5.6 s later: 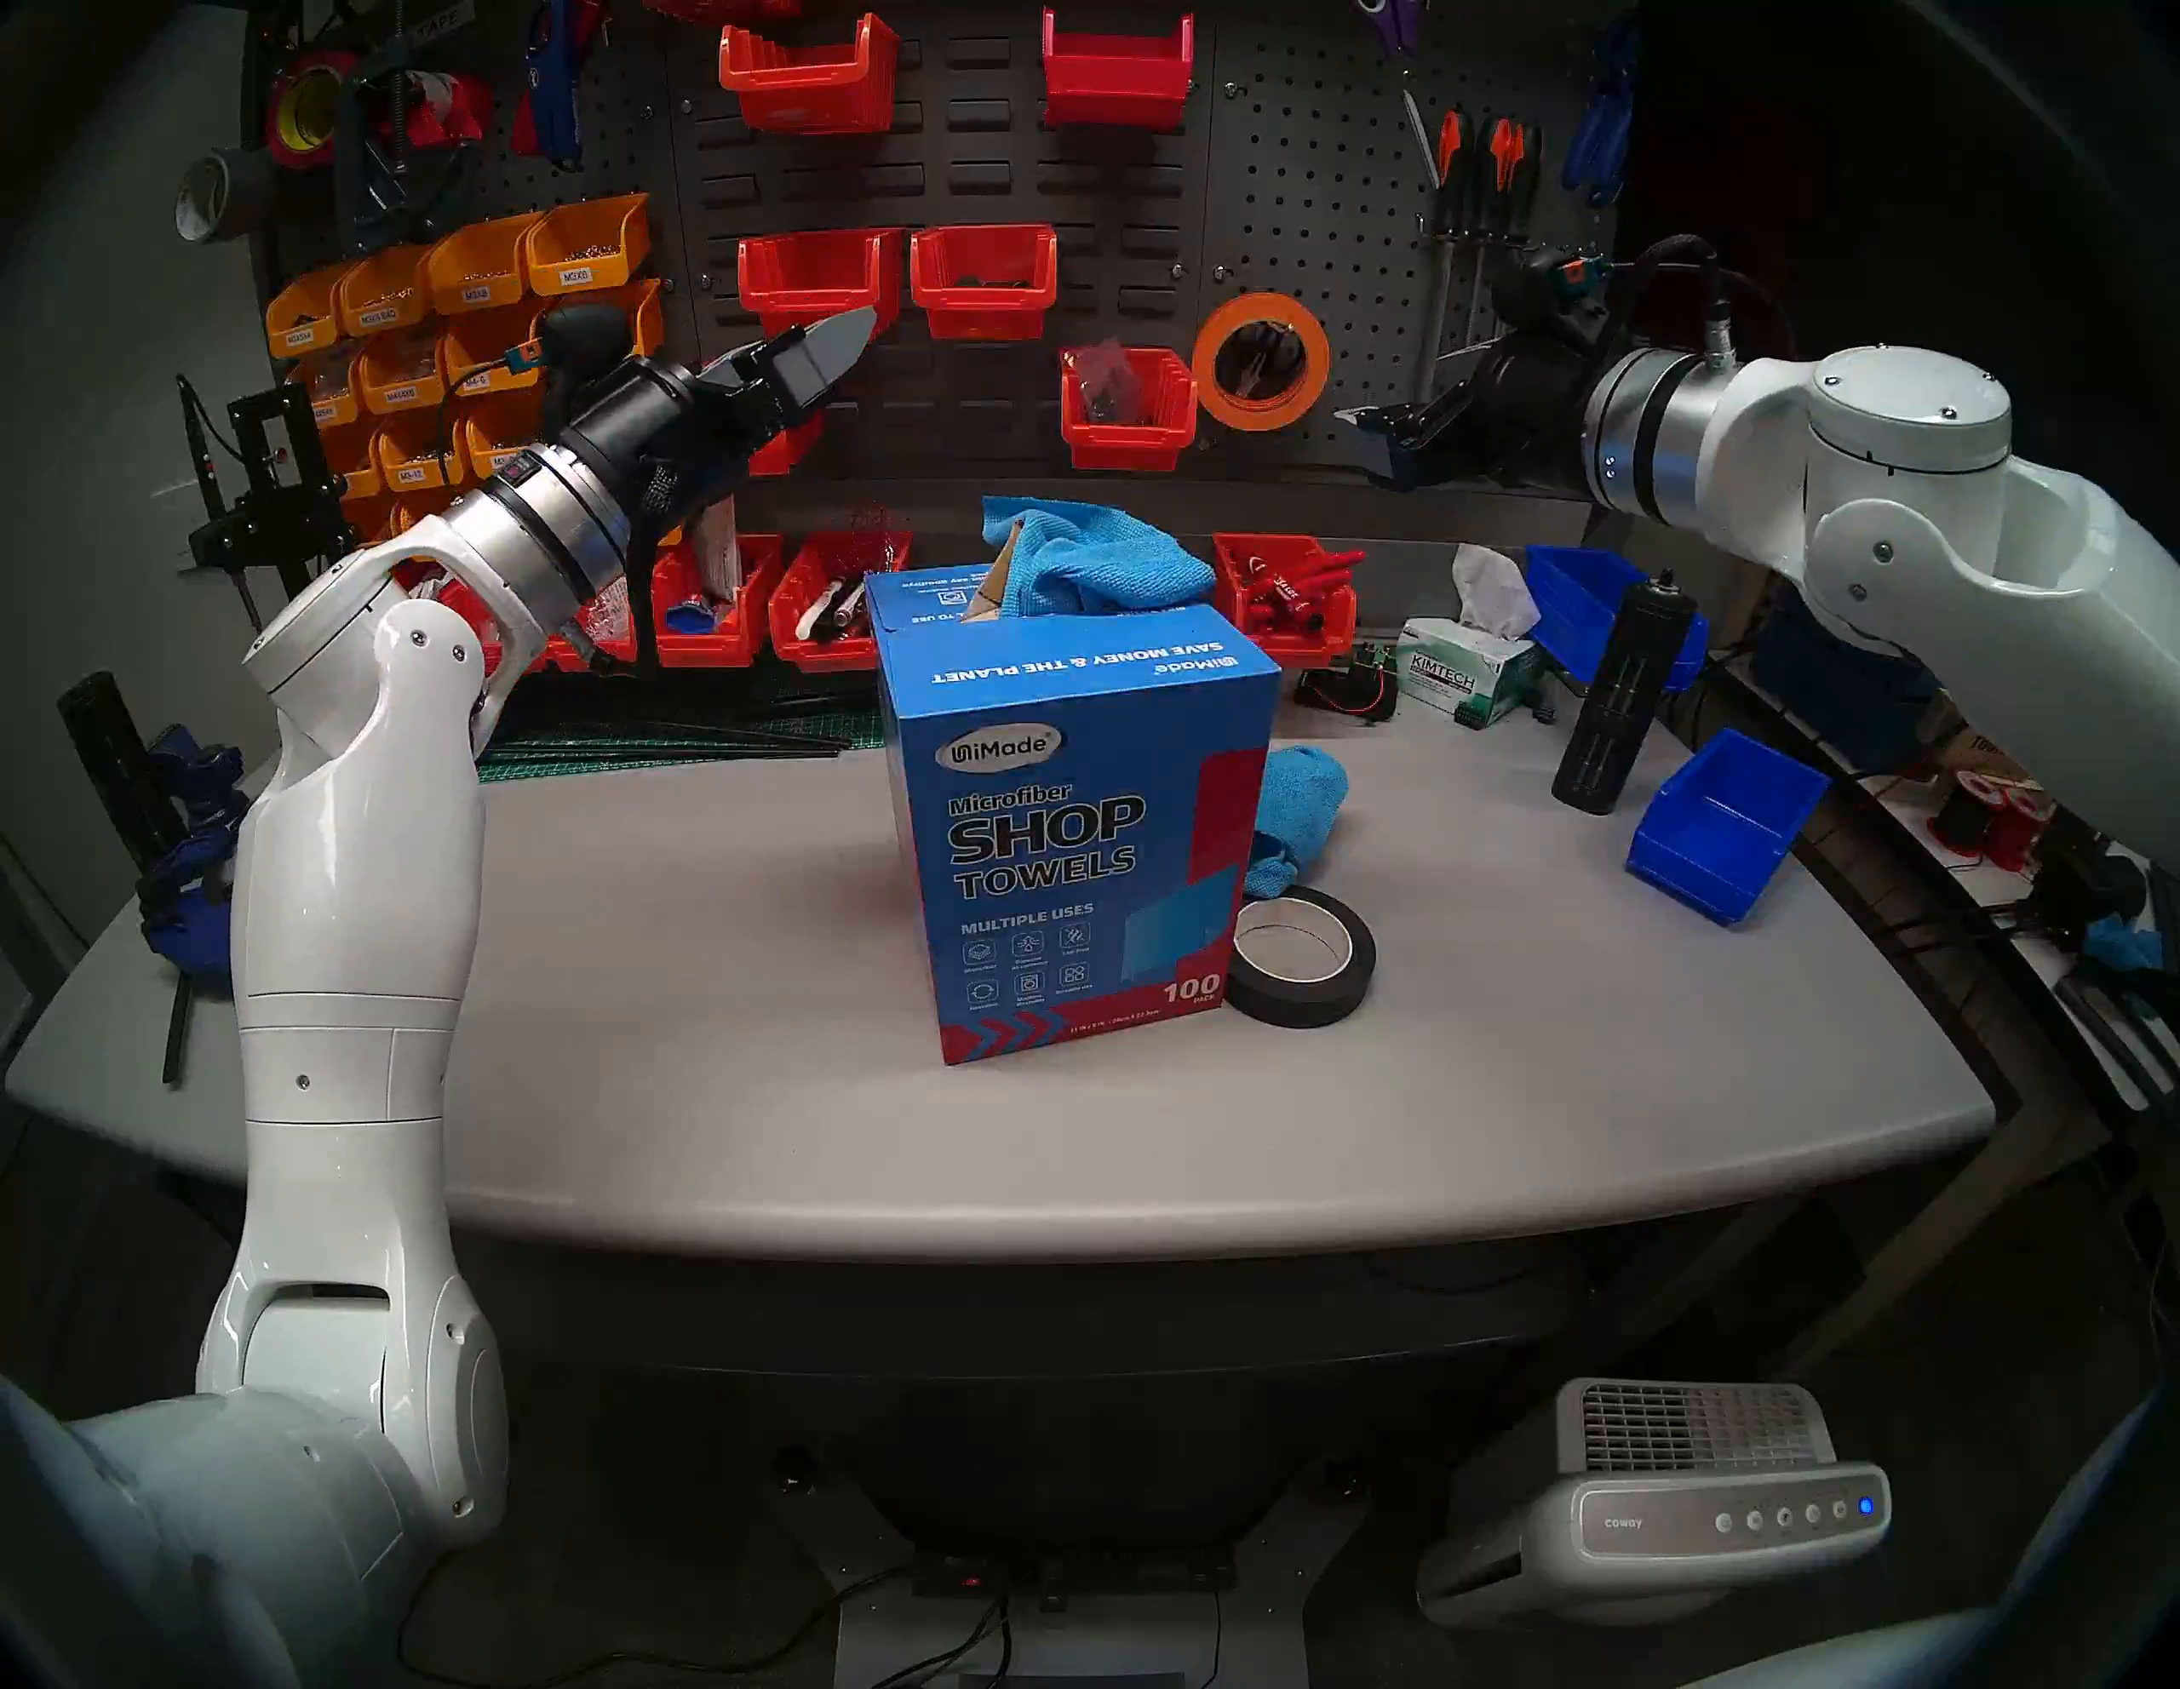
robot's left gripper: (755, 353)/(819, 336) (725, 409)/(800, 403) (697, 434)/(785, 451) (650, 492)/(743, 529) (592, 594)/(676, 621) (571, 670)/(659, 700) (565, 674)/(657, 709) (626, 705)/(717, 749) (582, 718)/(676, 756) (618, 763)/(709, 805) (620, 766)/(712, 810)
robot's right gripper: (1495, 368)/(1394, 422) (1540, 402)/(1428, 445) (1570, 477)/(1451, 496) (1589, 527)/(1465, 520) (1630, 607)/(1503, 581) (1633, 679)/(1504, 655) (1657, 766)/(1528, 741) (1687, 791)/(1557, 764) (1648, 841)/(1520, 820) stops

